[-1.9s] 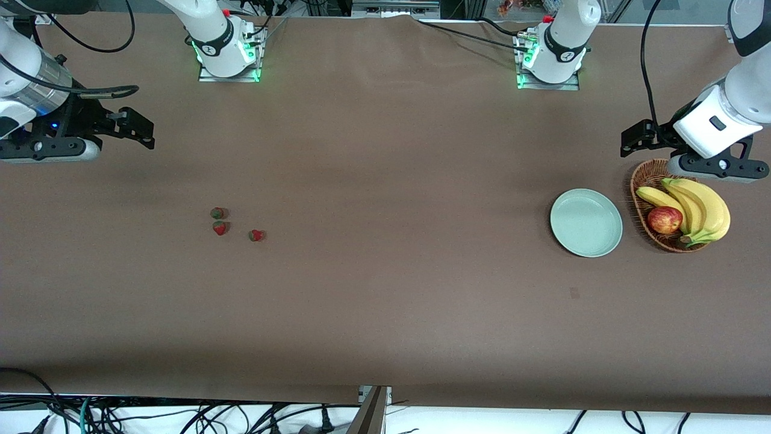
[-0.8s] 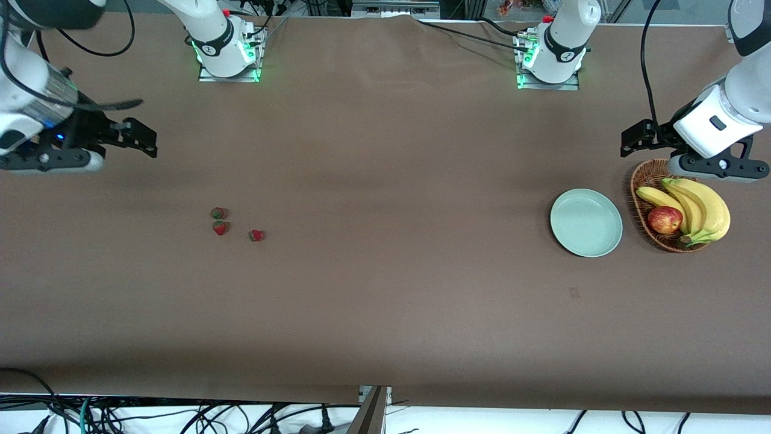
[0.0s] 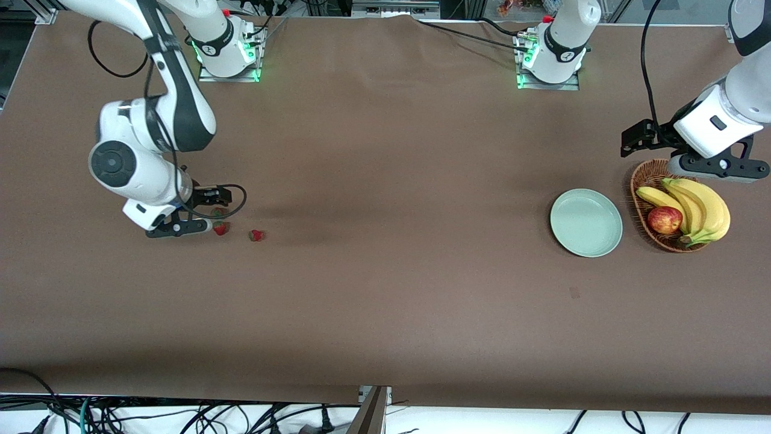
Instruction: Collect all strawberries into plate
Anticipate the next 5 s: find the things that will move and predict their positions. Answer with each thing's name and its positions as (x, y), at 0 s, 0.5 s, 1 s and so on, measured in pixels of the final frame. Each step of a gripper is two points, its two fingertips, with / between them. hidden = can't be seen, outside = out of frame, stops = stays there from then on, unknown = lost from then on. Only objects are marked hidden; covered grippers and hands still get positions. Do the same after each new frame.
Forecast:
red strawberry: (220, 228) hidden (220, 228) (220, 229) (217, 237) (295, 226) (384, 212) (454, 199) (468, 201) (470, 207) (470, 209)
robot's left gripper: (623, 153)/(669, 158) (623, 153)/(669, 158) (623, 153)/(669, 158) (623, 153)/(669, 158) (623, 153)/(669, 158) (623, 153)/(668, 158) (616, 162)/(660, 167) (602, 173)/(643, 178) (596, 176)/(636, 181) (572, 184)/(610, 189) (496, 198)/(531, 198)
robot's right gripper: (188, 208)/(223, 204) (201, 216)/(232, 212) (205, 225)/(230, 222) (210, 227)/(227, 225) (210, 232)/(221, 230) (261, 231)/(273, 231) (384, 211)/(395, 214) (455, 197)/(464, 200) (457, 193)/(477, 200) (395, 210)/(421, 216) (298, 223)/(327, 223)

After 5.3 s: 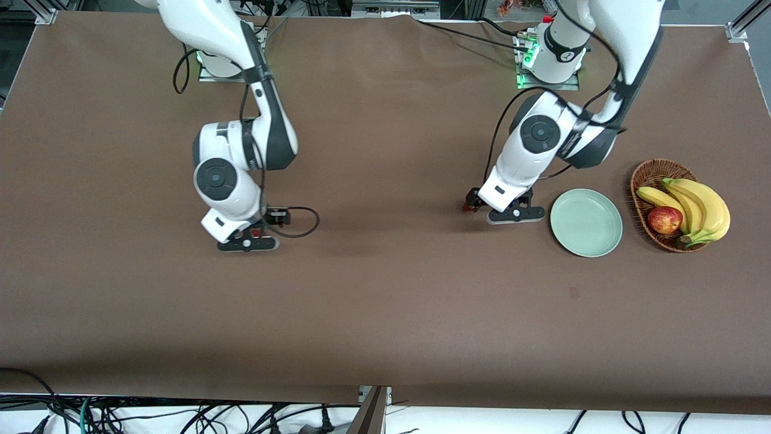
red strawberry: (470, 209) hidden hidden hidden hidden hidden hidden hidden hidden hidden (605, 219)
small red strawberry: (255, 235) (255, 235) (255, 235) hidden hidden hidden hidden hidden hidden (450, 223) (448, 223)
robot's left gripper: (475, 209)/(507, 206) (460, 212)/(490, 208) (457, 210)/(483, 205) (465, 209)/(476, 206) (495, 220)/(507, 217) (575, 220)/(588, 220) (595, 220)/(607, 222) (594, 220)/(616, 224) (601, 220)/(634, 224) (553, 221)/(585, 219) (515, 221)/(546, 216)
robot's right gripper: (250, 226)/(279, 225) (235, 228)/(261, 229) (249, 230)/(272, 230) (238, 234)/(259, 234) (246, 235)/(262, 235) (269, 233)/(280, 233) (348, 219)/(359, 222) (433, 207)/(441, 212) (442, 208)/(453, 215) (413, 212)/(433, 224) (294, 228)/(322, 231)

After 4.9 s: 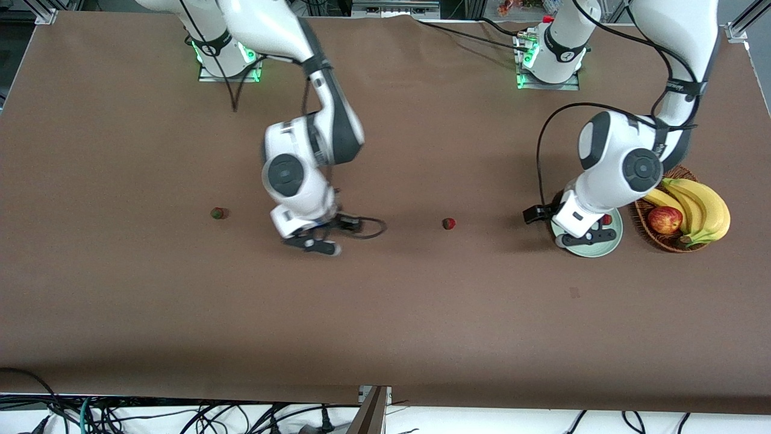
dark leafy strawberry: (218, 213) hidden (218, 213) (218, 213) hidden hidden hidden hidden hidden hidden (472, 216)
robot's left gripper: (526, 220)/(558, 216) (462, 218)/(492, 211) (438, 223)/(467, 216) (439, 227)/(459, 222) (447, 227)/(459, 224) (486, 228)/(498, 226) (572, 225)/(585, 225) (579, 221)/(591, 221) (574, 223)/(601, 224) (577, 224)/(609, 225) (558, 222)/(591, 223)
robot's right gripper: (323, 224)/(351, 231) (229, 223)/(257, 222) (199, 214)/(226, 211) (204, 213)/(226, 210) (208, 216)/(227, 213) (206, 215)/(220, 213) (209, 216)/(220, 214) (256, 223)/(267, 222) (352, 218)/(363, 221) (437, 212)/(445, 217) (435, 207)/(454, 220)

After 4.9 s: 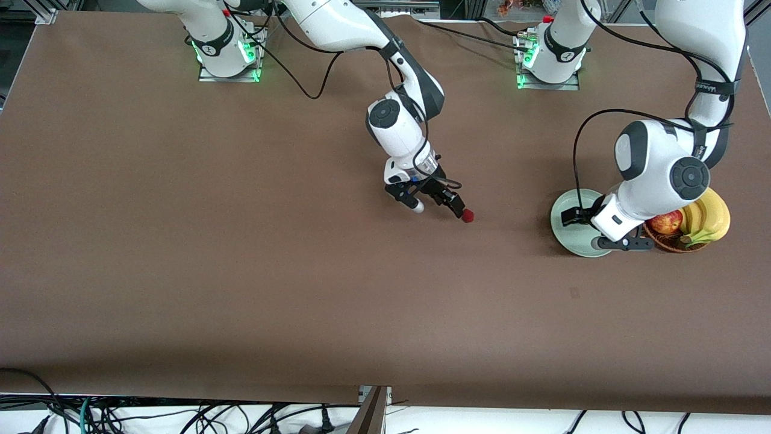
dark leafy strawberry: (467, 217) (486, 214) (482, 211) hidden hidden hidden hidden hidden (572, 228) stops
robot's left gripper: (564, 223)/(596, 223) (531, 219)/(563, 218) (493, 211)/(524, 207) (466, 208)/(495, 202) (471, 211)/(488, 207) (486, 212)/(496, 209) (557, 221)/(568, 220) (565, 224)/(576, 224) (564, 223)/(596, 223) (599, 191)/(637, 193) (612, 156)/(653, 161)
robot's right gripper: (441, 205)/(459, 216) (391, 212)/(416, 225) (312, 209)/(348, 221) (261, 207)/(298, 216) (191, 194)/(231, 199) (153, 153)/(195, 155) (136, 136)/(179, 135) (126, 145)/(170, 144) (126, 149)/(170, 148) (106, 149)/(151, 149) (103, 151)/(149, 151)

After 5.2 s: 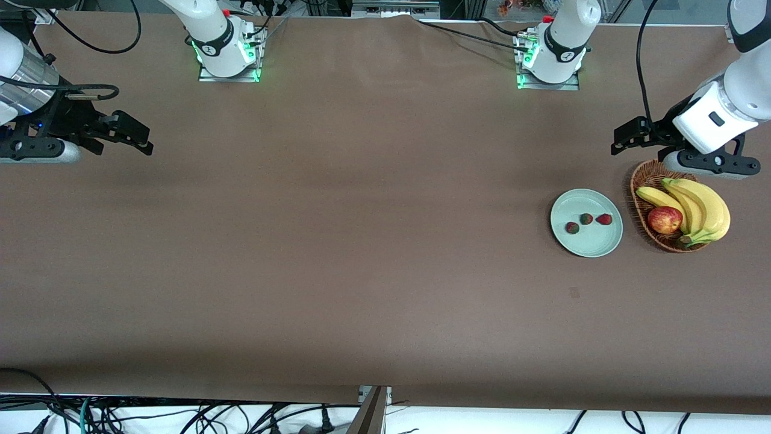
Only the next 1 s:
robot's left gripper: (614, 151)/(656, 157) (627, 156)/(673, 160) (631, 155)/(677, 159)

